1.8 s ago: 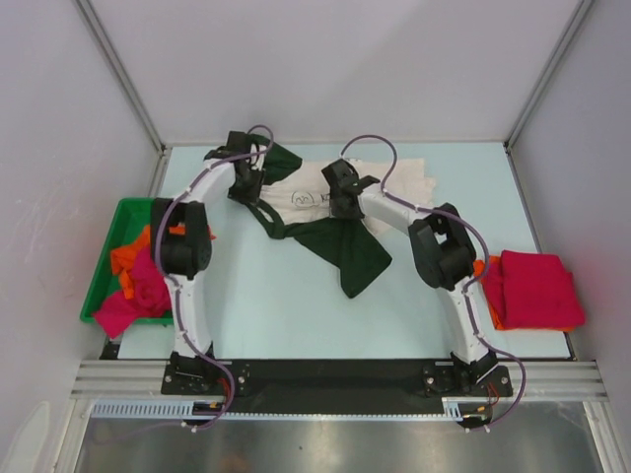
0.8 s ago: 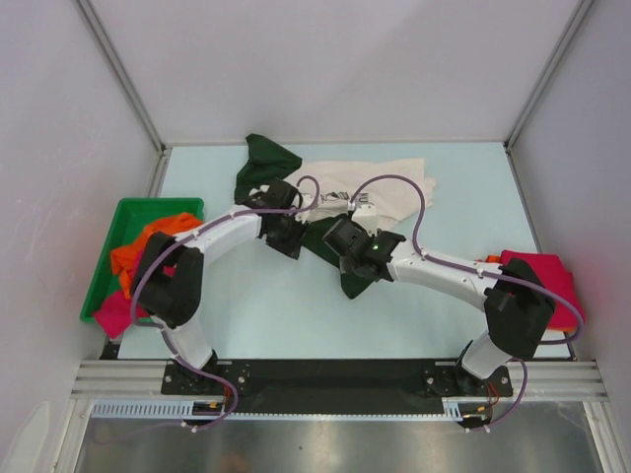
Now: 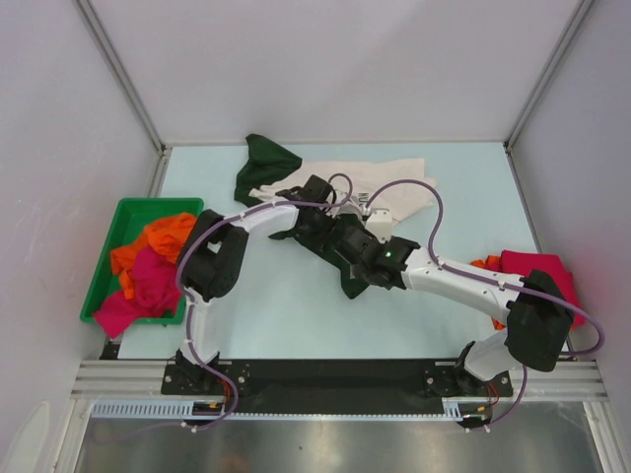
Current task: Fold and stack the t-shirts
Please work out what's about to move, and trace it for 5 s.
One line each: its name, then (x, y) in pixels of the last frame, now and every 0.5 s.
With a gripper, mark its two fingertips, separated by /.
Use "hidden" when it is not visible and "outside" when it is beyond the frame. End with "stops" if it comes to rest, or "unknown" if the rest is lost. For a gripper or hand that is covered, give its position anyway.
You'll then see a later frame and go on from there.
cream t-shirt with dark green sleeves: (335, 201) (335, 202) (326, 204) (323, 205) (323, 205) (323, 205) (323, 205) (323, 205) (325, 199) (324, 192) (320, 189)
robot's left gripper: (315, 245)/(325, 250) (302, 241)/(310, 246) (246, 230)/(255, 233) (242, 223)/(254, 226) (252, 272)/(262, 275) (253, 277)/(262, 282) (263, 283)/(272, 288) (268, 287)/(268, 287) (254, 242)/(254, 242) (238, 197)/(238, 197) (224, 184)/(224, 184)
robot's right gripper: (360, 268)/(378, 268) (361, 266)/(379, 266) (359, 261)/(377, 261) (359, 261)/(377, 262) (355, 263)/(373, 263) (349, 266)/(367, 265) (347, 266)/(364, 266) (353, 264)/(371, 265) (409, 221)/(425, 226) (394, 219)/(408, 222) (382, 220)/(395, 222)

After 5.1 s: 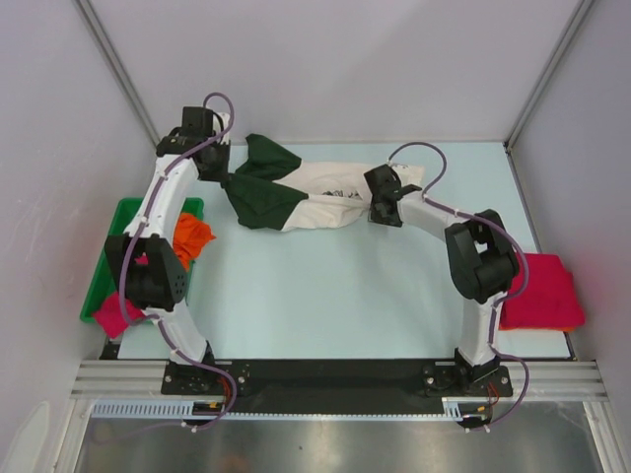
cream t-shirt with dark green sleeves: (319, 189) (319, 190) (320, 191) (321, 191) (321, 191) (321, 191) (321, 191) (323, 192) (328, 197) (334, 201) (338, 206)
robot's left gripper: (223, 180)/(223, 180) (221, 184)/(221, 184) (221, 195)/(221, 195) (221, 197)/(221, 197) (221, 198)/(221, 198) (221, 198)/(221, 198) (219, 197)/(219, 197) (219, 197)/(219, 197) (217, 195)/(217, 195) (203, 169)/(203, 169) (207, 192)/(207, 192)
robot's right gripper: (379, 219)/(391, 221) (387, 192)/(400, 196) (393, 175)/(405, 180) (408, 162)/(421, 168) (400, 176)/(413, 181) (414, 189)/(427, 194) (411, 185)/(423, 190) (410, 185)/(415, 187) (414, 185)/(414, 185) (447, 137)/(447, 137) (440, 198)/(440, 198)

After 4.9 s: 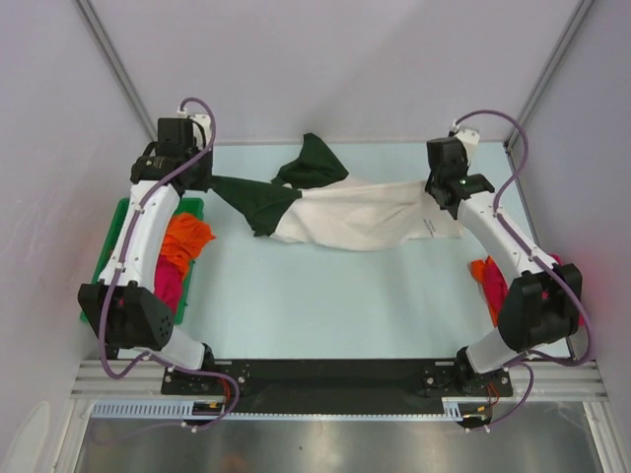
robot's left gripper: (206, 182)/(206, 182) (213, 201)/(213, 201) (213, 200)/(213, 200) (213, 201)/(213, 201) (214, 201)/(214, 201) (216, 206)/(216, 206) (217, 206)/(217, 206) (217, 206)/(217, 206) (218, 209)/(218, 209) stops
robot's right gripper: (443, 185)/(443, 185) (429, 206)/(429, 206) (424, 195)/(428, 197) (418, 196)/(424, 198) (417, 218)/(421, 219) (417, 238)/(422, 240) (414, 195)/(423, 199) (421, 214)/(431, 218) (424, 216)/(434, 220) (422, 227)/(430, 230) (425, 231)/(425, 231)

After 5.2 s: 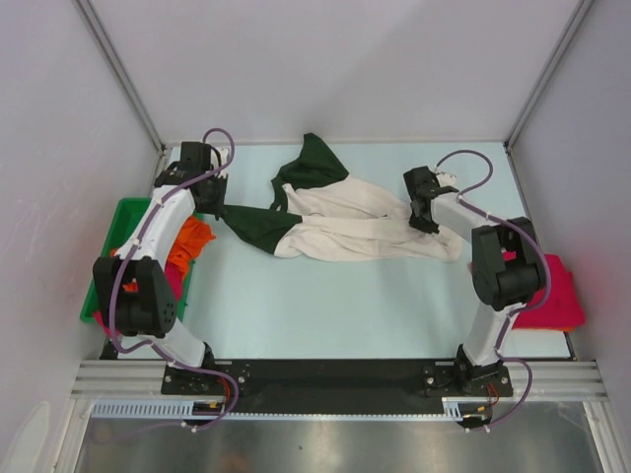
cream t-shirt with dark green sleeves: (339, 216) (344, 207) (338, 189) (340, 198) (321, 235) (318, 177) (278, 142) (310, 219) (317, 241) (319, 171) (303, 133)
robot's left gripper: (218, 212)/(218, 212) (212, 190)/(212, 190) (163, 146)/(163, 146) (106, 136)/(106, 136) (75, 145)/(75, 145) (155, 54)/(155, 54) (104, 51)/(104, 51) (27, 170)/(27, 170) (68, 140)/(68, 140) (171, 59)/(171, 59) outside
robot's right gripper: (426, 229)/(426, 229) (443, 183)/(443, 183) (462, 152)/(462, 152) (511, 134)/(511, 134) (530, 129)/(530, 129) (470, 95)/(470, 95) (457, 76)/(457, 76) (502, 125)/(502, 125) (504, 102)/(504, 102) (460, 78)/(460, 78) (449, 44)/(449, 44)

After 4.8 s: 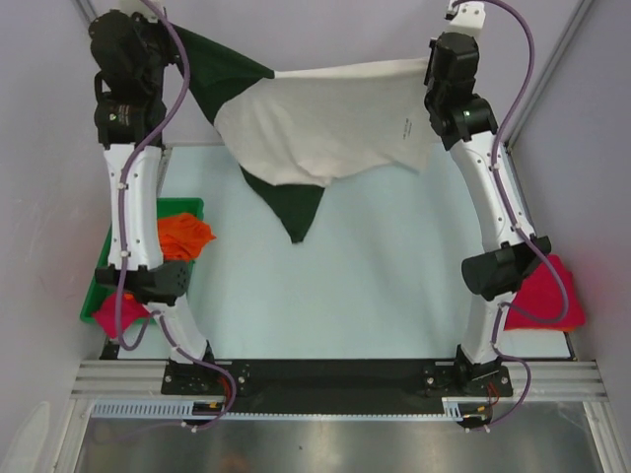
cream t-shirt with dark green sleeves: (304, 120) (302, 155) (302, 189) (316, 222) (321, 212) (316, 172) (295, 100) (299, 134) (302, 167) (303, 190) (304, 213)
robot's left gripper: (153, 21)/(153, 21) (107, 47)/(107, 47) (121, 122)/(121, 122) (33, 152)/(33, 152) (57, 122)/(57, 122) (154, 80)/(154, 80) outside (142, 25)/(142, 25) (161, 115)/(161, 115) (172, 184)/(172, 184) (181, 231)/(181, 231)
robot's right gripper: (447, 60)/(447, 60) (461, 73)/(461, 73) (474, 136)/(474, 136) (531, 129)/(531, 129) (536, 88)/(536, 88) (467, 82)/(467, 82) (448, 29)/(448, 29) (446, 63)/(446, 63) (431, 142)/(431, 142) (413, 166)/(413, 166) (417, 210)/(417, 210)

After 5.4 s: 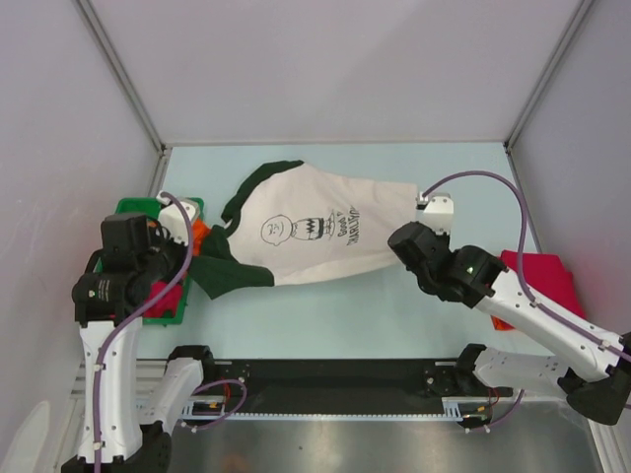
cream t-shirt with dark green sleeves: (308, 227) (309, 239) (310, 248) (311, 253) (312, 256) (312, 256) (312, 256) (314, 256) (319, 254) (329, 249) (332, 246)
robot's left gripper: (186, 260)/(186, 260) (183, 277)/(183, 277) (189, 290)/(189, 290) (181, 282)/(205, 295) (197, 199)/(209, 202) (212, 199)/(224, 201) (224, 198)/(235, 200) (235, 197)/(237, 197) (245, 187)/(245, 187) (250, 174)/(259, 177) (254, 172)/(266, 176)
robot's right gripper: (420, 249)/(420, 249) (425, 277)/(425, 277) (419, 290)/(419, 290) (399, 276)/(432, 279) (415, 201)/(416, 201) (411, 184)/(425, 187) (412, 195)/(426, 198) (418, 198)/(418, 198) (432, 189)/(432, 189) (443, 177)/(443, 177) (420, 165)/(433, 169)

